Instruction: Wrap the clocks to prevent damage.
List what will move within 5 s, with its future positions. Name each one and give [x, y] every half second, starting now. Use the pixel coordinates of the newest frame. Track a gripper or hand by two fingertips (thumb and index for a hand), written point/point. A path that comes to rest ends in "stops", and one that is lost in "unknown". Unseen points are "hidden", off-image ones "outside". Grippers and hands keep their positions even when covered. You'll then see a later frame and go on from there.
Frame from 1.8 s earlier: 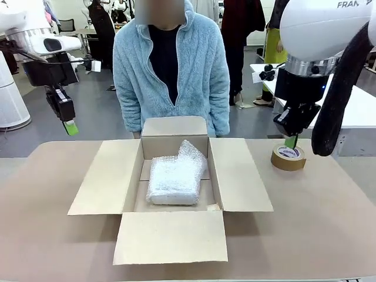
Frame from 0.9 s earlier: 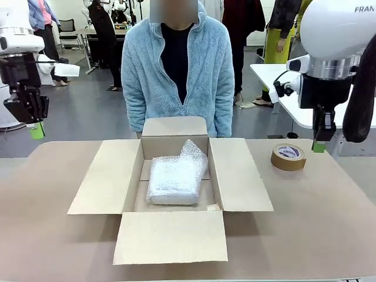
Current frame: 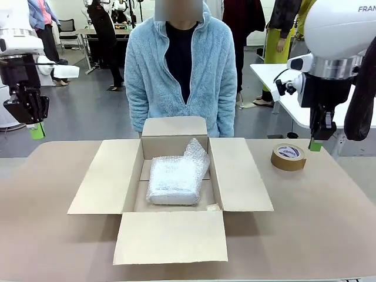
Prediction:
hand on the left: outside outside outside outside outside outside outside outside outside [158, 116]/[155, 120] [142, 168]/[128, 184]
hand on the right: outside outside outside outside outside outside [205, 127]/[208, 135] [197, 119]/[205, 124] [186, 127]/[196, 137] [179, 139]/[189, 155] [179, 140]/[188, 157]
robot's left gripper: [40, 139]/[40, 139] [38, 141]/[38, 141] [41, 146]/[41, 146] [41, 153]/[41, 153] [38, 161]/[38, 160] [40, 160]/[40, 160] stops
robot's right gripper: [316, 151]/[316, 151] [307, 151]/[307, 151] [305, 160]/[305, 160] [306, 161]/[306, 161] [309, 164]/[309, 164] stops

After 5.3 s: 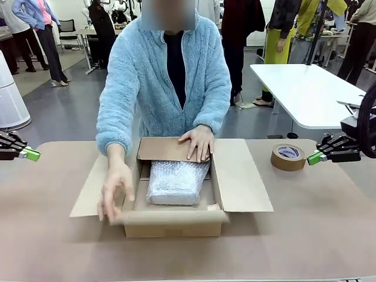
hand on the left: [132, 199]/[112, 222] [149, 183]/[146, 191] [149, 182]/[146, 191] [146, 168]/[143, 175] [145, 145]/[140, 152] outside outside outside outside outside outside
hand on the right: [179, 140]/[188, 159] [179, 143]/[188, 159] [183, 156]/[202, 175] [185, 162]/[208, 182] [185, 163]/[208, 182] stops
robot's left gripper: [38, 158]/[39, 158] [38, 158]/[39, 158] [38, 158]/[39, 158] [38, 158]/[39, 158] [38, 158]/[39, 158] [39, 158]/[39, 158] [54, 187]/[54, 187] [72, 189]/[72, 189] [85, 191]/[85, 191] stops

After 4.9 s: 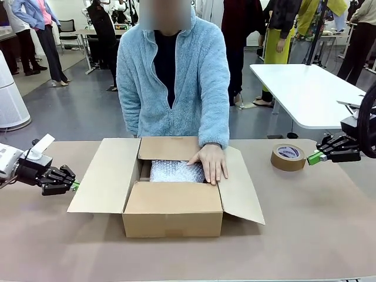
cardboard box: [172, 187] [172, 187] [172, 187] [172, 187] [173, 182] [177, 182] [183, 185] [184, 186] stops
hand on the right: [187, 164]/[209, 182] [187, 164]/[209, 182] [187, 164]/[209, 182] [187, 164]/[209, 182] [192, 165]/[213, 183] [191, 165]/[212, 183] [187, 165]/[207, 182] [186, 165]/[206, 182] [186, 165]/[206, 182] [187, 152]/[203, 166] [192, 120]/[196, 125]
robot's left gripper: [85, 190]/[85, 190] [91, 191]/[92, 191] [106, 188]/[106, 188] [115, 171]/[115, 171] [132, 169]/[132, 169] [135, 159]/[135, 159] [134, 158]/[134, 157] [136, 155]/[136, 155] [144, 166]/[144, 166] [146, 170]/[146, 170] [145, 170]/[145, 170]

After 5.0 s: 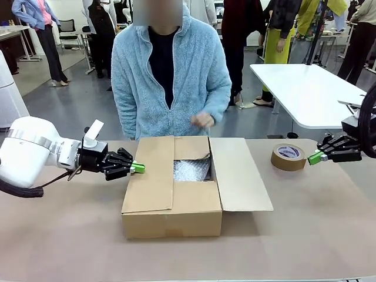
cardboard box: [187, 185] [187, 185] [187, 185] [187, 185] [187, 185] [187, 185] [187, 185] [187, 184] [187, 183] [186, 182] [180, 183]
robot's right gripper: [310, 162]/[310, 162] [310, 162]/[310, 162] [310, 162]/[310, 162] [295, 164]/[295, 164] [272, 171]/[272, 171] [273, 171]/[273, 171] [263, 184]/[263, 184] [256, 174]/[256, 174] [255, 174]/[255, 174] [247, 161]/[247, 161] [228, 166]/[228, 166]

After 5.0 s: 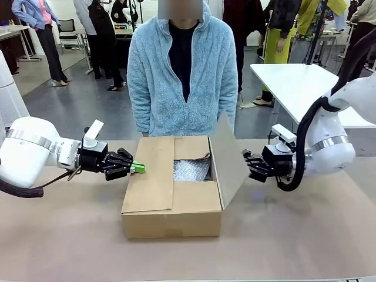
cardboard box: [180, 183] [173, 185] stops
roll of brown packing tape: [288, 157] [288, 157] [288, 157] [288, 157] [283, 151] [249, 120] [199, 108] [185, 117] [171, 126] [170, 145] [170, 148]
hand on the left: outside outside outside outside outside [159, 134]/[156, 140] [181, 112]/[180, 117] [174, 122]/[172, 126] [168, 132]/[165, 136] [167, 163]/[164, 167] [168, 197]/[166, 202]
hand on the right: outside outside [249, 142]/[258, 141] [271, 136]/[280, 135] [273, 143]/[284, 142] [243, 112]/[251, 115] [204, 95]/[205, 102] [189, 103]/[190, 109] [175, 110]/[176, 116] [171, 122]/[177, 133] [170, 129]/[178, 139]
robot's right gripper: [228, 166]/[228, 166] [212, 168]/[212, 168] [204, 166]/[204, 167] [202, 172]/[202, 172] stops

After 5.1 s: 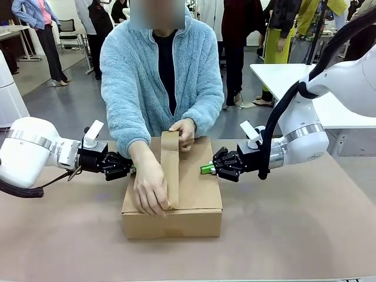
roll of brown packing tape: [170, 148] [170, 149] [170, 150] [170, 151] [171, 146] [170, 133] [172, 127] [173, 130] [174, 134] [175, 137] [175, 138]
hand on the left: [169, 204]/[167, 209] [169, 216]/[165, 221] [169, 228]/[163, 234] [188, 210]/[177, 227] [192, 206]/[177, 227] [191, 207]/[177, 227] [191, 208]/[177, 227] [192, 208]/[177, 227] [192, 208]/[176, 226] [192, 204]/[177, 224] [193, 200]/[177, 223]
hand on the right: [170, 130]/[178, 140] [169, 134]/[178, 142] [169, 138]/[179, 145] [169, 139]/[179, 146] [170, 130]/[179, 139] [170, 115]/[177, 124] [170, 109]/[179, 120] [172, 114]/[180, 123] [174, 122]/[181, 129] [175, 126]/[182, 133] [175, 127]/[182, 134]

